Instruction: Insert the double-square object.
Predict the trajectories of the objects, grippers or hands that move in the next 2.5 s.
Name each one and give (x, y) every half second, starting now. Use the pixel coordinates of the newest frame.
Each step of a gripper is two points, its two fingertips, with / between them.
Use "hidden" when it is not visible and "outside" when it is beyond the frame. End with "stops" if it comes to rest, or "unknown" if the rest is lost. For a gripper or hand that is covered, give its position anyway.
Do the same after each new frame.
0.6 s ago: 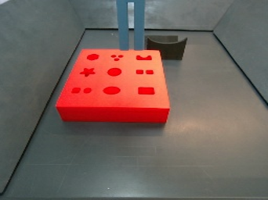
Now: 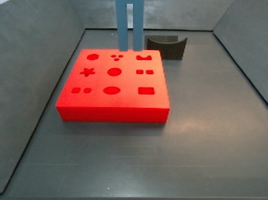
blue double-square peg: (130, 10) (149, 18) (153, 24) (152, 33) (147, 35) (146, 37)
robot gripper: outside (139, 2)/(167, 0) (140, 10)/(166, 8) (139, 23)/(165, 20) (135, 25)/(160, 23) (134, 28)/(158, 26)

